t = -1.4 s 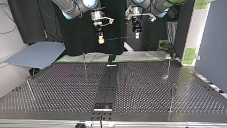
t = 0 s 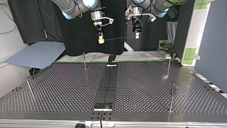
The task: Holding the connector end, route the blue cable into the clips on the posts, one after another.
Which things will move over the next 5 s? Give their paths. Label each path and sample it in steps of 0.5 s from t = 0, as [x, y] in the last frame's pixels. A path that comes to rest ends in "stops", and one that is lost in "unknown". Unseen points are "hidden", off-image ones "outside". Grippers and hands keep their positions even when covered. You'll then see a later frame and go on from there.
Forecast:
blue cable: [133, 36] [133, 36] [133, 36] [133, 35] [133, 35] [133, 35] [133, 35] [134, 36] [138, 41] [141, 45] [146, 49]
robot's left gripper: [137, 37] [137, 37] [137, 37] [137, 36] [137, 36] [137, 36] [137, 35] [138, 37] [144, 38] [148, 45] [156, 54]
robot's right gripper: [102, 41] [102, 41] [102, 41] [102, 40] [103, 36] [101, 35] [101, 35] [103, 42] [104, 47] [106, 52] [110, 57]

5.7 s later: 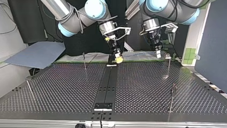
blue cable: [153, 54] [157, 58] [163, 63] [169, 70] [172, 74] [173, 79] [174, 82] [175, 84] [176, 85] [176, 87] [175, 91]
robot's left gripper: [158, 56] [165, 60] [172, 65] [180, 73] [184, 78] [187, 83] [185, 86] [187, 89] [188, 91] [190, 95] [192, 99]
robot's right gripper: [119, 59] [122, 61] [122, 65] [121, 69] [122, 72] [127, 74] [129, 75] [126, 77] [126, 77] [123, 79] [118, 81]

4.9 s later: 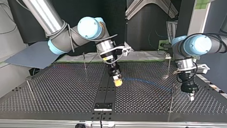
blue cable: [176, 91] [175, 91] [173, 91] [172, 91] [171, 91] [171, 91] [170, 91] stops
robot's left gripper: [191, 98] [193, 101] [190, 102] [191, 101] [189, 100] [184, 95] [182, 86] [181, 78] [183, 78] [178, 75] [180, 74]
robot's right gripper: [119, 81] [116, 84] [115, 89] [111, 91] [110, 91] stops

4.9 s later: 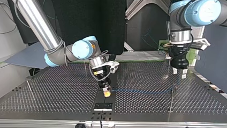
robot's left gripper: [179, 74] [178, 74] [179, 78] [176, 77] [175, 77] [170, 76] [166, 84] [157, 84] [152, 86] [152, 90] [155, 94]
robot's right gripper: [108, 91] [109, 91] [109, 91] [110, 90] [110, 90] [110, 89] [112, 89] [113, 91] [118, 90] [121, 90] [121, 89]

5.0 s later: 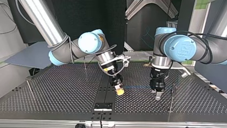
blue cable: [172, 88] [172, 88] [172, 88] [171, 88] [170, 87] [168, 86] [165, 86] [163, 85] [160, 84] [157, 83] [154, 80]
robot's left gripper: [155, 94] [156, 94] [157, 95] [157, 94] [152, 91] [145, 85] [132, 77] [126, 69] [122, 64] [120, 60] [118, 54]
robot's right gripper: [121, 89] [120, 90] [118, 90] [117, 91] [115, 88] [111, 80] [107, 73] [101, 67] [100, 60] [98, 55] [96, 51]

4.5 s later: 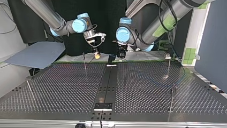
blue cable: [157, 83] [154, 80] [152, 76] [150, 75] [148, 75] [145, 74] [142, 72] [141, 71] [140, 70] stops
robot's left gripper: [120, 60] [118, 54] [114, 49] [110, 46] [107, 45] [101, 39] [95, 42] [92, 44] [91, 46] [90, 49] [89, 55]
robot's right gripper: [98, 55] [96, 51] [95, 50] [93, 45] [88, 45] [81, 45] [78, 45] [74, 47] [72, 48] [71, 50] [69, 52]

